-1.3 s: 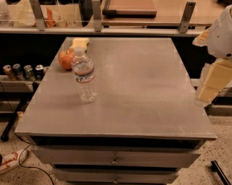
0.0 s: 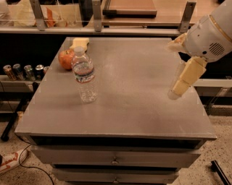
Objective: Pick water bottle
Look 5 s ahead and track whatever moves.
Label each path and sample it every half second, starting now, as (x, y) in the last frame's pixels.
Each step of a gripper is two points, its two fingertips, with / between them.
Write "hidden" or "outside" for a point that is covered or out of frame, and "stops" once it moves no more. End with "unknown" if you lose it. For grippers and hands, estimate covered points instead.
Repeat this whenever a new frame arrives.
clear water bottle: (84, 75) (84, 75) (84, 75) (84, 75) (84, 75) (84, 75) (84, 75) (80, 76) (78, 76) (78, 76) (84, 69)
robot gripper: (172, 96)/(166, 48) (159, 94)/(155, 48) (149, 92)/(146, 48) (133, 90)/(136, 48) (104, 85)/(116, 47) (82, 85)/(98, 48) (64, 89)/(80, 53) (59, 84)/(72, 58) (57, 80)/(67, 62) (58, 78)/(65, 64) (63, 72)/(71, 58)

